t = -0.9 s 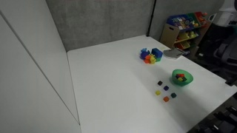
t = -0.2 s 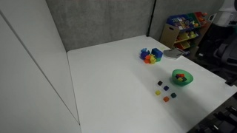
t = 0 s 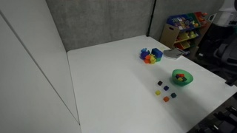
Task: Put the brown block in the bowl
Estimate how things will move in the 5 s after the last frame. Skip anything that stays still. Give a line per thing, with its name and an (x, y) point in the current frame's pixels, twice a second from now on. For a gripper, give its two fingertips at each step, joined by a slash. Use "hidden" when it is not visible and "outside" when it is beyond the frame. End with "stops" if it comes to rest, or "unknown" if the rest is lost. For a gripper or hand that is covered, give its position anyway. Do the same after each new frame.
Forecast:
brown block: (160, 83) (160, 83) (160, 83) (160, 83) (160, 83) (160, 83) (160, 83) (160, 83) (160, 82) (160, 81) (167, 75)
gripper: (209, 57)/(200, 60) (207, 57)/(199, 61) (197, 58)/(188, 62) (183, 64)/(174, 67) (172, 71)/(164, 75) (167, 74)/(159, 78) (166, 76)/(158, 80) (165, 79)/(158, 83) (163, 82)/(158, 85) (161, 82)/(159, 83) (166, 74)/(163, 75)

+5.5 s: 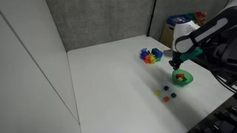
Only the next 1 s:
brown block: (176, 68) (181, 76) (181, 76)
gripper: (178, 68)/(175, 69) (192, 66)/(185, 69) (198, 59)/(188, 64)

